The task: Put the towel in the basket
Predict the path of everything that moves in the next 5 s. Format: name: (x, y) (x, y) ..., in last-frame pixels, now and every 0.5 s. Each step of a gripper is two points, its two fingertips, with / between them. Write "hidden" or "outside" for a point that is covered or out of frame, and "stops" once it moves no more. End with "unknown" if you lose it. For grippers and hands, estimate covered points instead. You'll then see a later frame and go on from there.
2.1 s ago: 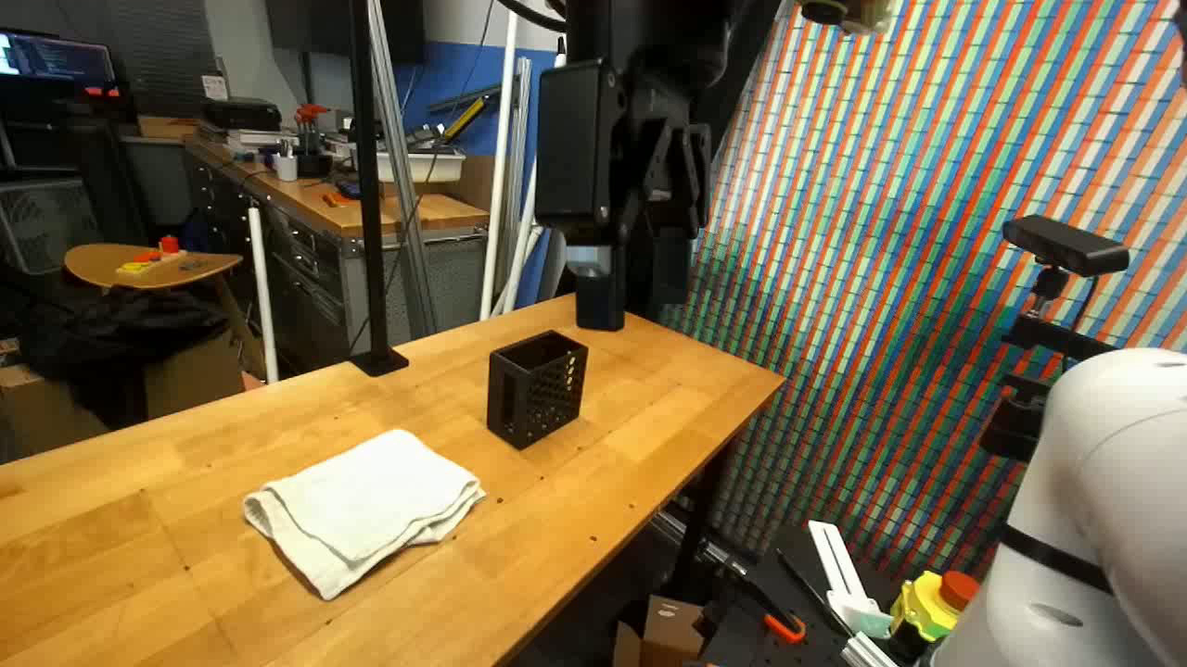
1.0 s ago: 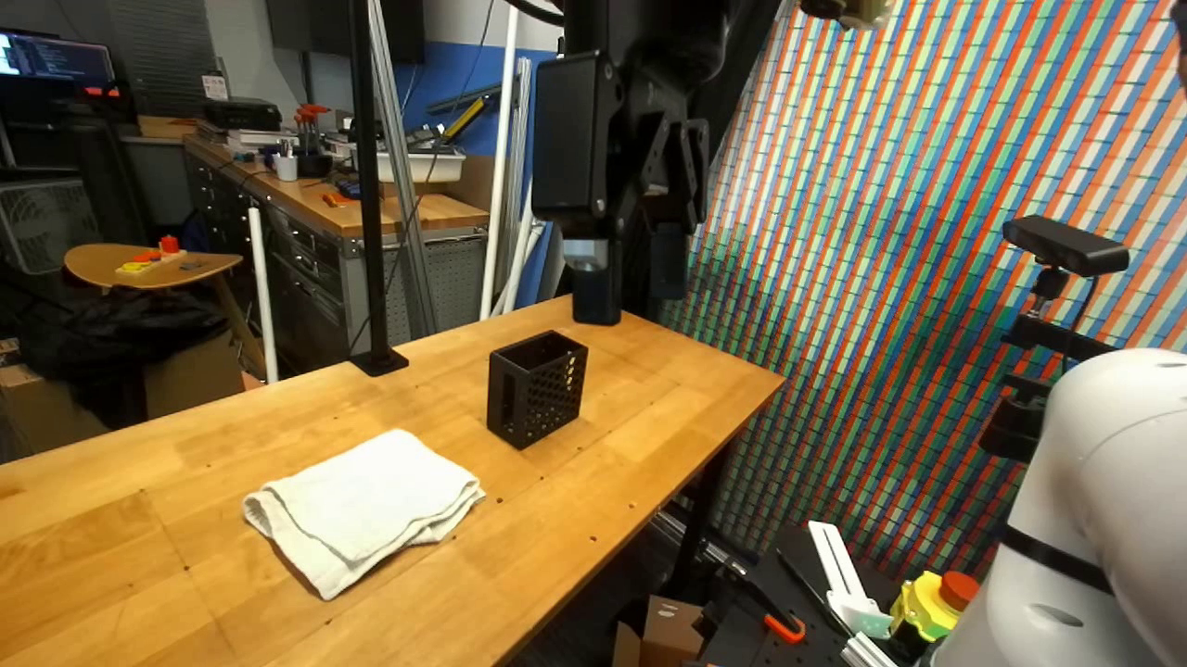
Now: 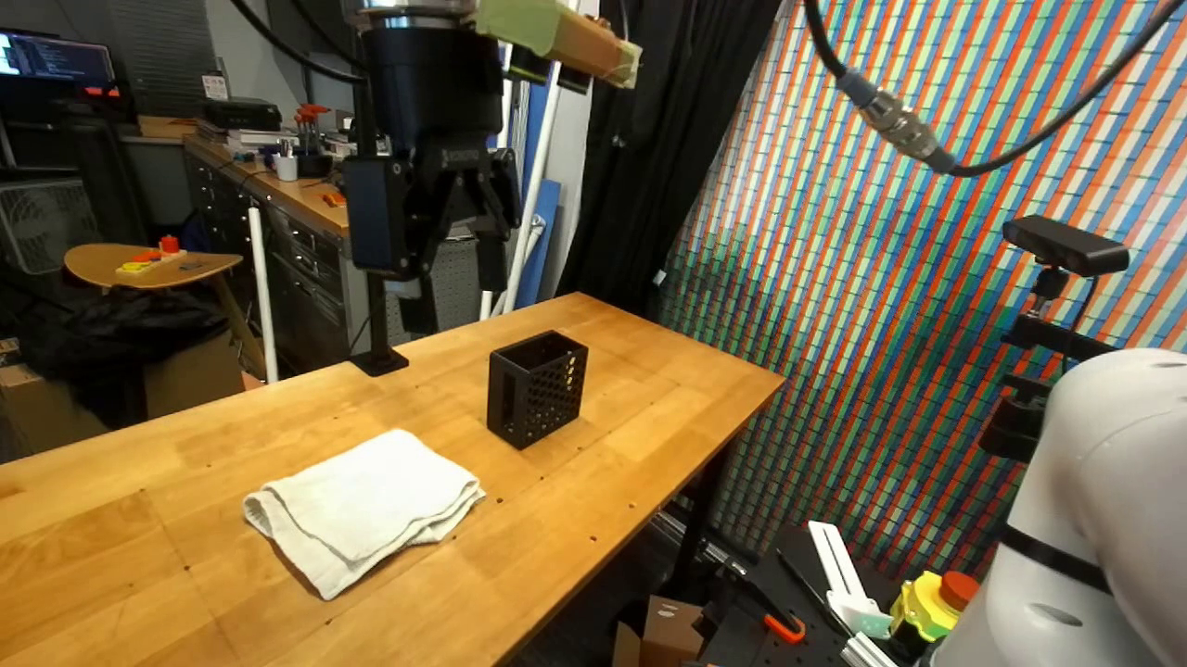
white towel: (364, 508) (364, 508) (364, 508) (364, 508) (364, 508) (364, 508) (365, 504) (366, 499) (370, 490) (378, 472) (403, 437)
gripper: (492, 286)/(427, 325) (450, 273)/(401, 311) (390, 288)/(349, 329) (356, 329)/(322, 372) (359, 378)/(332, 423) (362, 439)/(339, 486) (368, 470)/(347, 517) (367, 486)/(355, 511) (356, 493)/(355, 495) (359, 467)/(357, 471) (383, 420)/(381, 423)

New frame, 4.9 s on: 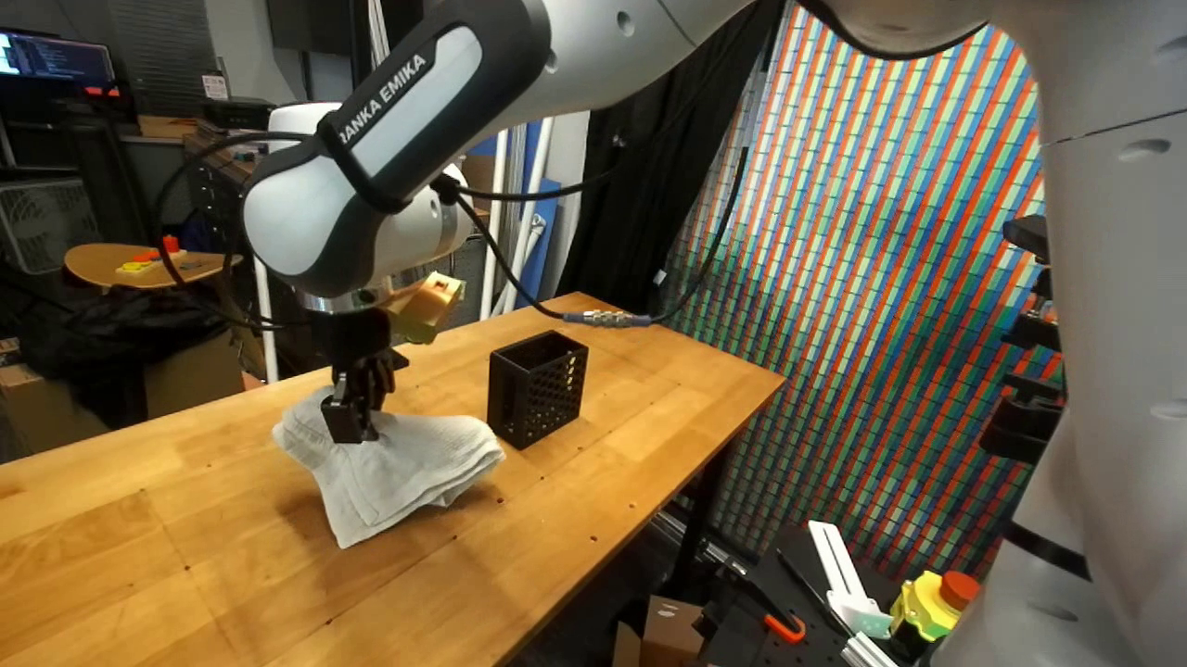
white towel: (384, 459) (457, 376) (539, 321) (564, 312) (566, 302) (560, 328) (548, 347) (542, 363) (540, 374) (529, 374) (549, 372)
gripper: (373, 438)/(370, 442) (442, 352)/(440, 355) (531, 301)/(529, 304) (555, 291)/(553, 293) (556, 282)/(553, 284) (551, 307)/(548, 309) (530, 323)/(527, 324) (529, 352)/(526, 353) (523, 380)/(520, 381) (504, 395)/(501, 397) (530, 380)/(527, 382)

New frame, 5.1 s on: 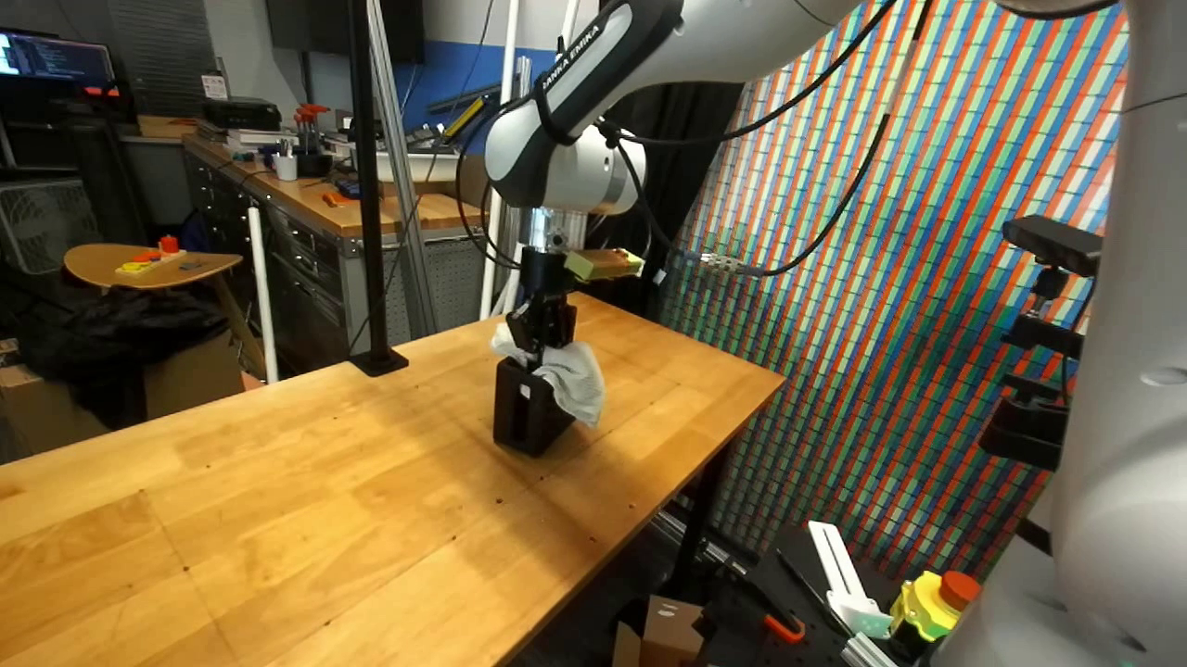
white towel: (556, 371) (562, 371) (562, 371) (562, 371) (562, 371) (562, 371) (562, 371) (557, 376) (540, 399) (544, 415) (551, 419)
black perforated basket: (538, 398) (545, 398) (545, 398) (545, 398) (545, 398) (545, 398) (545, 398) (535, 404) (518, 432) (525, 446) (529, 446)
gripper: (542, 373)/(537, 375) (560, 348)/(535, 358) (564, 322)/(534, 337) (578, 311)/(564, 321) (571, 313)/(570, 313) (557, 319)/(556, 319) (549, 345)/(549, 345) (533, 389)/(533, 389) (517, 439)/(517, 440) (526, 463)/(526, 463) (533, 428)/(533, 428)

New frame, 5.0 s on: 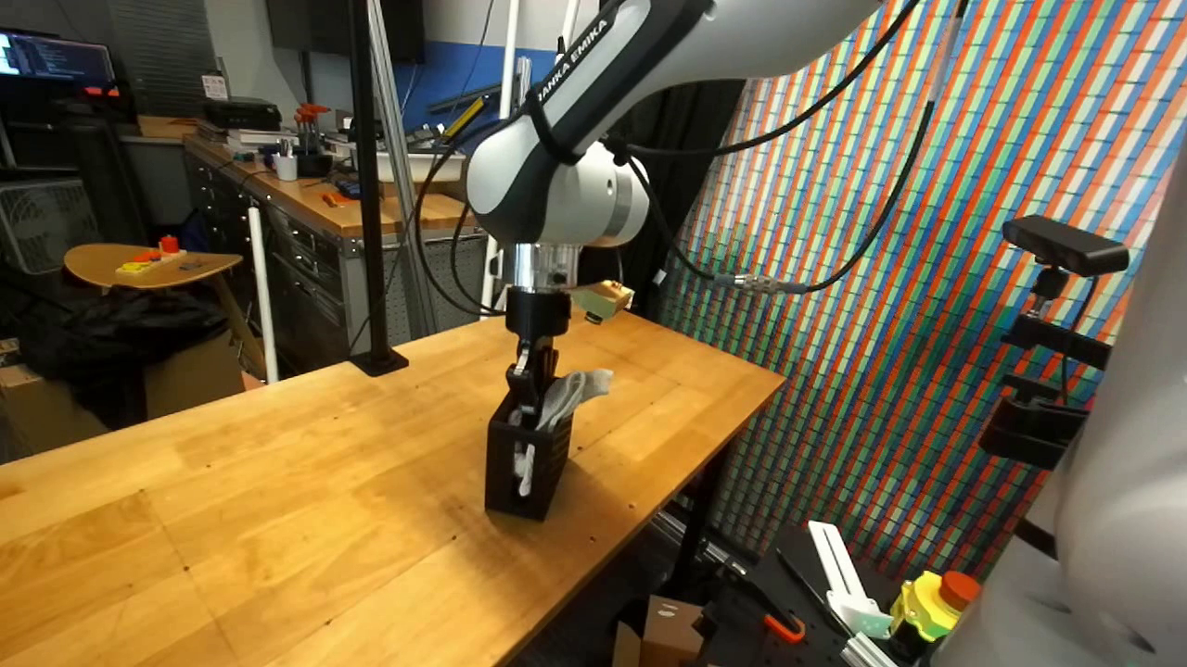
white towel: (551, 419) (551, 419) (551, 419) (551, 419) (551, 419) (551, 419) (545, 422) (538, 424) (517, 426) (510, 429) (508, 431)
gripper: (533, 428)/(533, 428) (550, 378)/(550, 379) (577, 376)/(576, 377) (592, 358)/(582, 373) (593, 352)/(577, 376) (594, 373)/(579, 398) (590, 394)/(581, 410) (562, 398)/(562, 400) (529, 390)/(528, 392) (524, 399)/(524, 401) (516, 396)/(515, 397)

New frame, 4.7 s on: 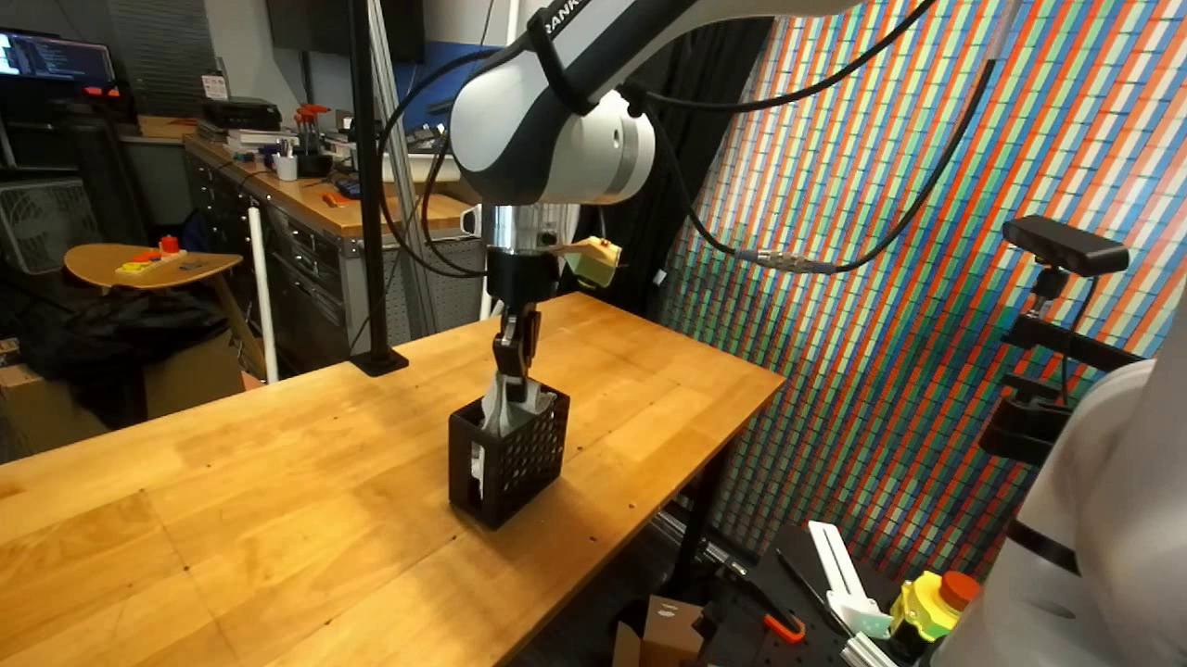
white towel: (510, 430) (506, 433) (504, 450) (501, 471) (499, 484) (500, 484) (501, 484) (517, 475) stops
black perforated basket: (508, 452) (508, 452) (508, 452) (506, 463) (505, 469) (506, 469) (506, 469) (523, 466) stops
gripper: (519, 397)/(518, 399) (515, 406)/(514, 408) (518, 438)/(516, 439) (513, 488)/(511, 490) (512, 491)/(510, 492) (512, 490)/(511, 492) (513, 491)/(512, 493) (539, 473)/(535, 476) (562, 421)/(539, 440) (559, 386)/(533, 408) (540, 392)/(533, 398)

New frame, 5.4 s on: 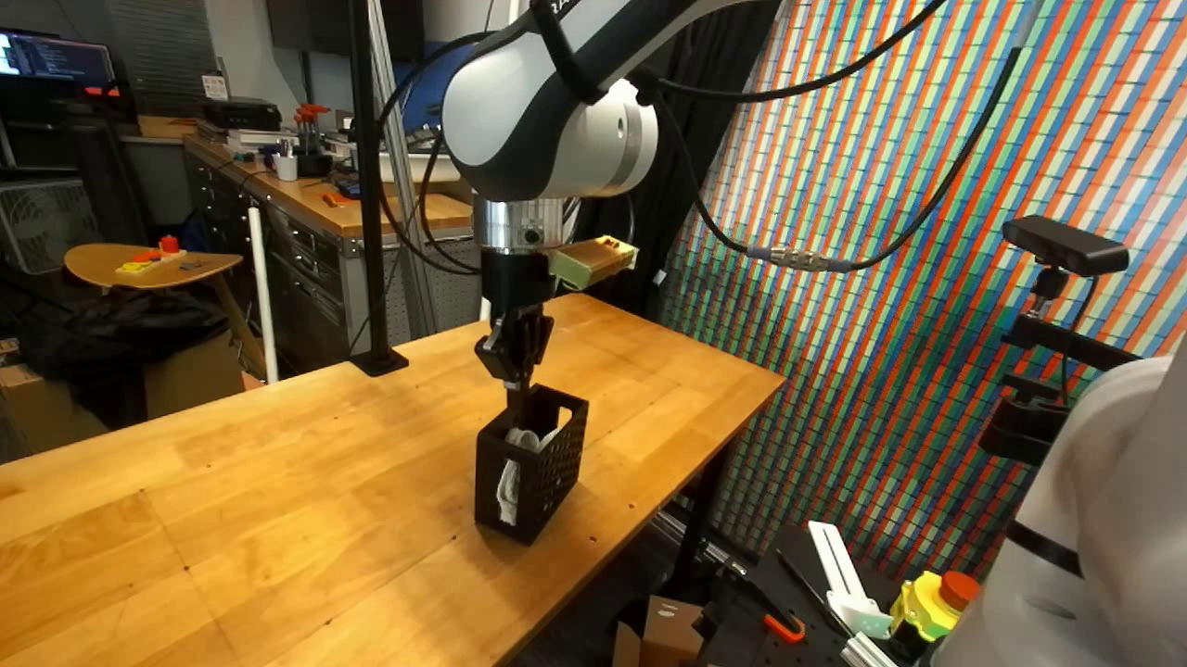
white towel: (523, 471) (523, 471) (523, 477) (521, 486) (517, 489) (529, 489) (541, 489) (550, 488) stops
black perforated basket: (530, 465) (530, 465) (530, 465) (528, 465) (527, 467) (536, 468) (545, 468) (552, 470) stops
gripper: (520, 404)/(519, 405) (515, 430)/(515, 431) (526, 458)/(526, 458) (526, 475)/(525, 475) (522, 482)/(521, 482) (516, 486)/(516, 486) (541, 476)/(541, 476) (586, 435)/(586, 435) (610, 383)/(610, 383) (635, 346)/(635, 346) (643, 334)/(632, 339)

